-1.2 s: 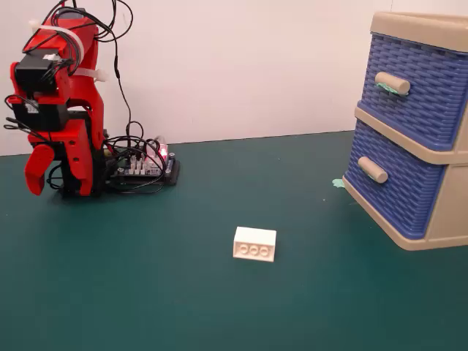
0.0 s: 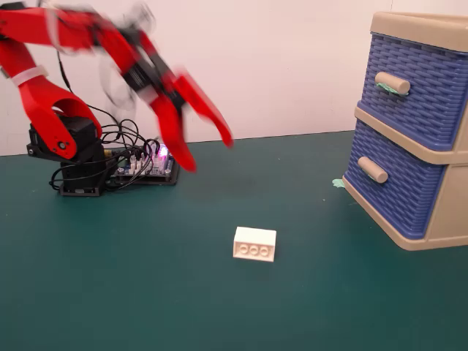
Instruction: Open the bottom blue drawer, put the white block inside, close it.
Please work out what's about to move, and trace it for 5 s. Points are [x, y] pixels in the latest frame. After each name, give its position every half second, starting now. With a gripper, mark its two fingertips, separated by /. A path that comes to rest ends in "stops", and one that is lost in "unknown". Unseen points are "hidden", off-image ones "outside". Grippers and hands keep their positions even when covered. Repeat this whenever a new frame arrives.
white block: [254, 244] [254, 244] [254, 244] [254, 244] [254, 244] [254, 244] [254, 244] [254, 244] [256, 245] [257, 245] [255, 201]
blue drawer with beige handle: [431, 173] [431, 173] [431, 173] [431, 173] [423, 173] [378, 176] [361, 178] [353, 180] stops
gripper: [197, 179]/[223, 161] [293, 193]/[300, 164] [376, 198]/[378, 168] [378, 174]/[378, 167] [383, 179]/[384, 173] [308, 184]/[310, 179] [289, 188]/[295, 171] [207, 162]/[234, 140] [227, 256]/[240, 236] [257, 272]/[265, 252] [268, 273]/[273, 262]

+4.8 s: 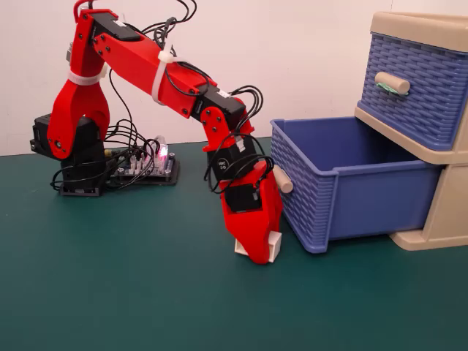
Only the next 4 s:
white block: [258, 245] [251, 136] [278, 77] [325, 86] hidden hidden hidden hidden hidden
blue drawer with beige handle: [353, 180] [353, 180] [353, 180] [353, 180] [353, 180] [374, 178] [421, 173] [431, 173] [431, 173]
gripper: [269, 271]/[274, 260] [236, 218]/[247, 208] [316, 88]/[330, 72] [328, 130]/[349, 109] [226, 138]/[258, 126] [264, 184]/[291, 172] [369, 195]/[386, 173] [238, 96]/[273, 76] [45, 182]/[80, 181]

